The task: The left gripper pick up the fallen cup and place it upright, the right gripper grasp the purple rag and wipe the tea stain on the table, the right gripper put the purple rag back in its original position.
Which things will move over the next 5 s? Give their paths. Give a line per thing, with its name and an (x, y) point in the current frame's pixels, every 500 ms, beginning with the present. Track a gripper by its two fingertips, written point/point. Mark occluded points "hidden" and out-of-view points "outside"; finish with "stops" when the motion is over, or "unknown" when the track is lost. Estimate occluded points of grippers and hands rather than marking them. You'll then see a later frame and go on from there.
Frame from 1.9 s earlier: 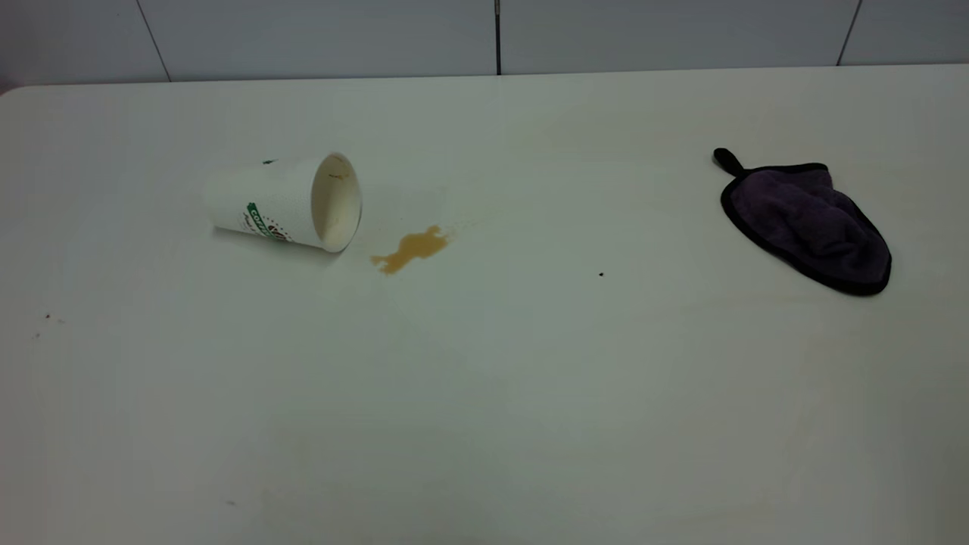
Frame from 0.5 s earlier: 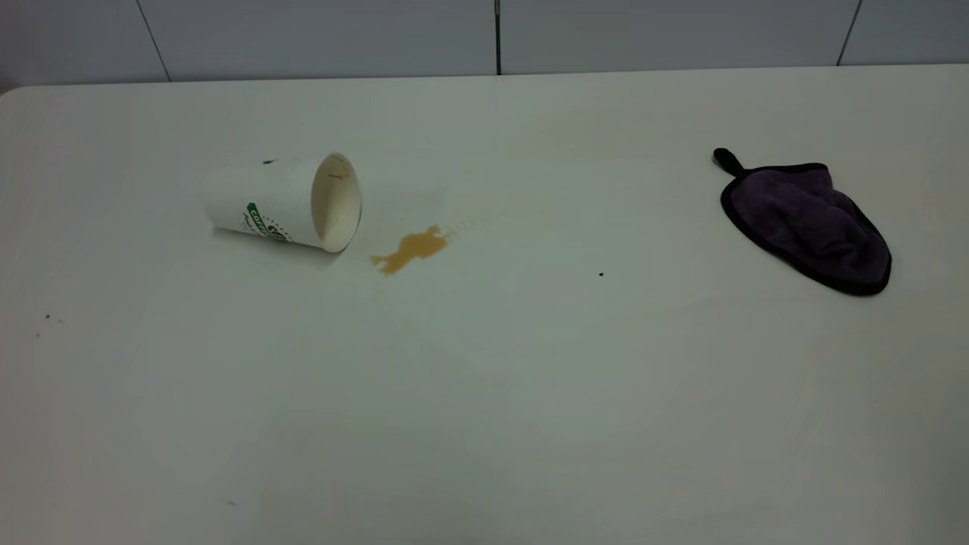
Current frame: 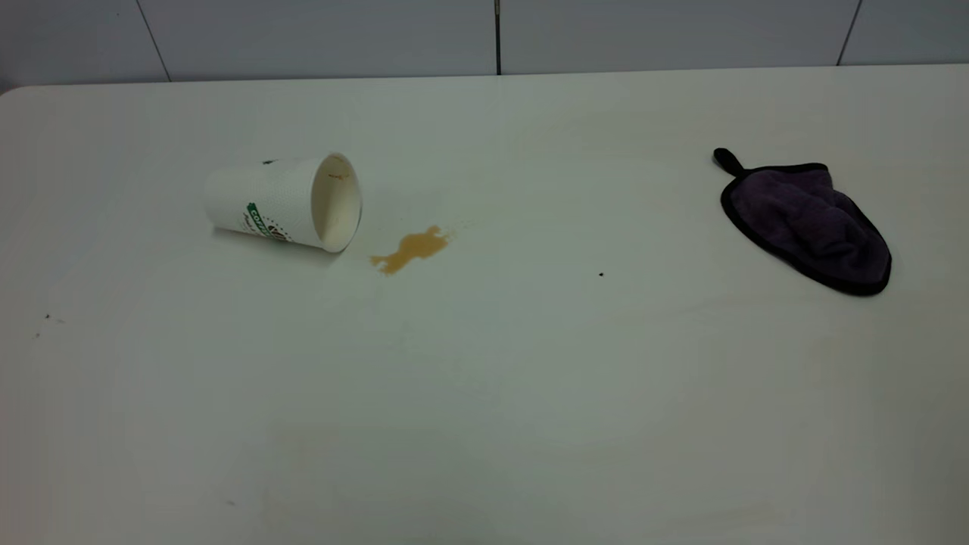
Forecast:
white paper cup: (283, 203) (283, 203) (283, 203) (283, 203) (281, 202) (277, 201) (273, 175) (264, 118) (254, 97) (254, 142) (256, 162)
robot's left gripper: outside outside outside outside/(224, 58) (280, 94)/(335, 154) (294, 117)/(339, 170) (249, 136)/(270, 157) (247, 24)/(247, 24) (227, 74)/(227, 74) (224, 132)/(224, 132) (219, 146)/(235, 145)

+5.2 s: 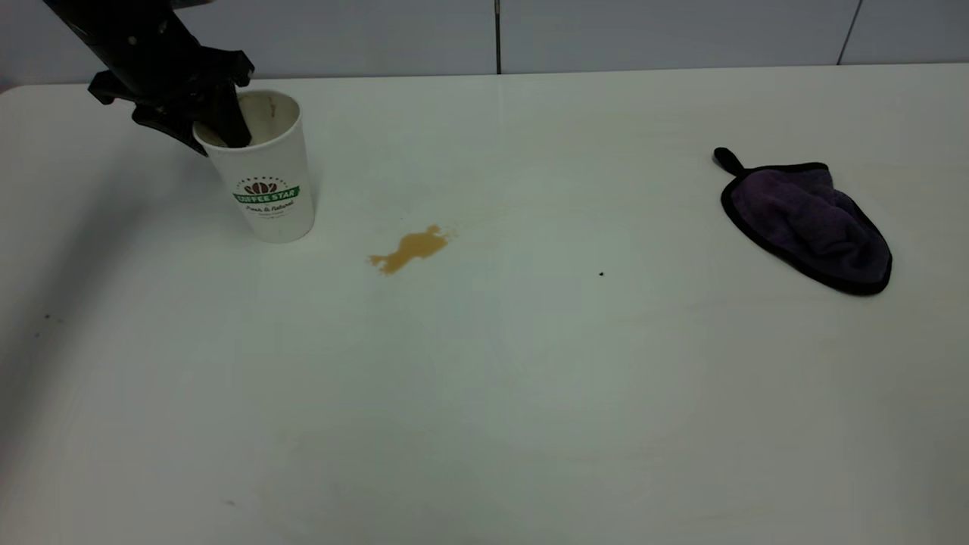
robot's left gripper: (210, 147)/(242, 144) outside outside outside outside outside outside outside outside outside outside

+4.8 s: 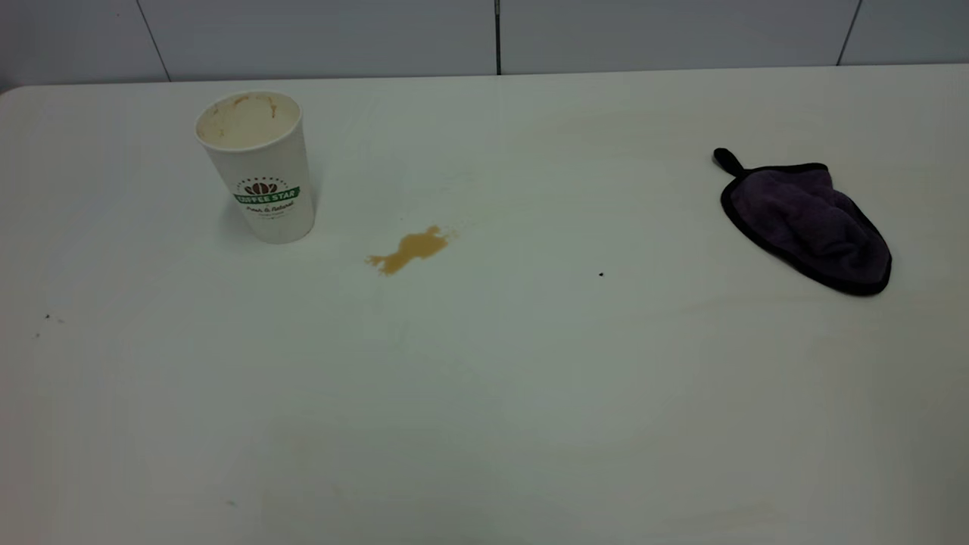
purple rag: (807, 223) (807, 223) (807, 223) (807, 223) (807, 223) (807, 223) (797, 224) (654, 255) (500, 291) (413, 292) (447, 239)
robot's right gripper: outside outside outside outside (820, 125)/(895, 113) (769, 179)/(832, 169) (766, 197)/(783, 196) (624, 213)/(631, 212) (452, 272)/(460, 270) (368, 273)/(376, 272) (402, 203)/(411, 203)

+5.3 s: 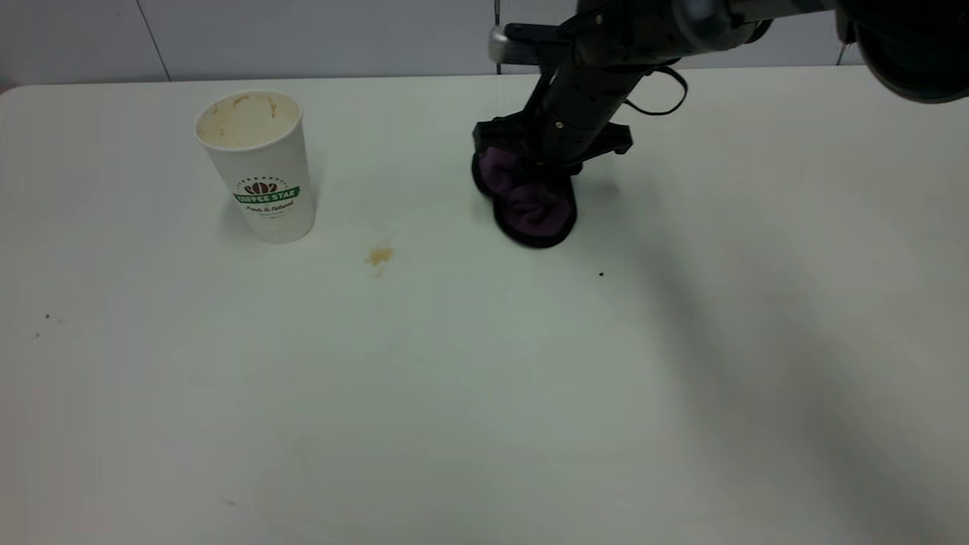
purple rag: (525, 192) (431, 230) (388, 262) (393, 275) (639, 209) (784, 205) (793, 206) stops
robot's right gripper: (503, 164)/(510, 164) (396, 201)/(404, 201) (351, 248)/(359, 247) (363, 254)/(372, 253) (622, 184)/(630, 183) (763, 178)/(773, 177) (728, 127)/(793, 121) outside outside outside outside

